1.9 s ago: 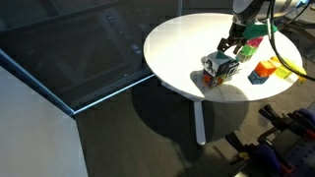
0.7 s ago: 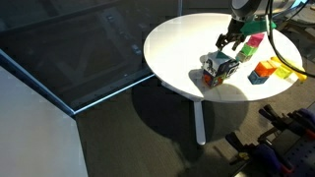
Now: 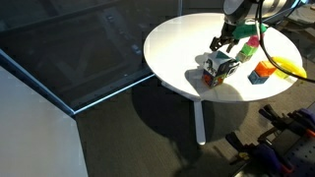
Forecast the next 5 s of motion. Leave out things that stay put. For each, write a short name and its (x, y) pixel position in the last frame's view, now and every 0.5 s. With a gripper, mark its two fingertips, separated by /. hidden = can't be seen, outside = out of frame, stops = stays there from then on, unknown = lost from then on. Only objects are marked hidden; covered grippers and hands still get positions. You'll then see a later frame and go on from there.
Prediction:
dark blue soft cube: (227, 67) (227, 67) (227, 67) (228, 67) (229, 66) (229, 66) (230, 63) (231, 58) (232, 52) (231, 45) (230, 38)
gripper: (227, 53)/(213, 56) (228, 55)/(214, 58) (228, 55)/(214, 58) (229, 56)/(215, 60) (230, 56)/(217, 60) (229, 58)/(220, 61) (226, 58)/(224, 59) (226, 53)/(224, 53) (229, 45)/(227, 46) (231, 36)/(229, 37) (230, 27)/(228, 28)

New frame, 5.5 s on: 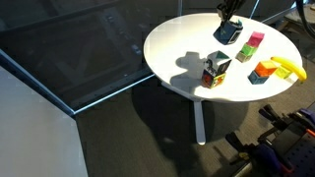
dark blue soft cube: (228, 32) (230, 33) (231, 35) (233, 36) (232, 41) (232, 43) (230, 45) (228, 47) (225, 47) stops
gripper: (225, 25)/(223, 26) (224, 26)/(222, 27) (228, 23)/(226, 24) (229, 28)/(227, 30) (228, 34)/(226, 35) (228, 32)/(226, 34) (227, 35)/(225, 36) (225, 37)/(222, 38) (222, 37)/(220, 38) (221, 38)/(219, 39) (224, 37)/(216, 41)

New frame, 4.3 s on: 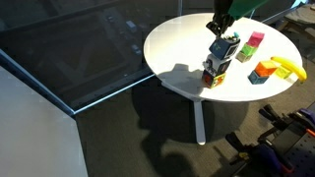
gripper: (221, 37)/(219, 39) (221, 38)/(219, 40) (227, 34)/(214, 42) (230, 31)/(212, 42) (229, 30)/(210, 40) (228, 26)/(209, 35) (231, 23)/(210, 29) (248, 23)/(228, 30) (266, 24)/(245, 32) (273, 24)/(251, 33) (273, 24)/(252, 33)

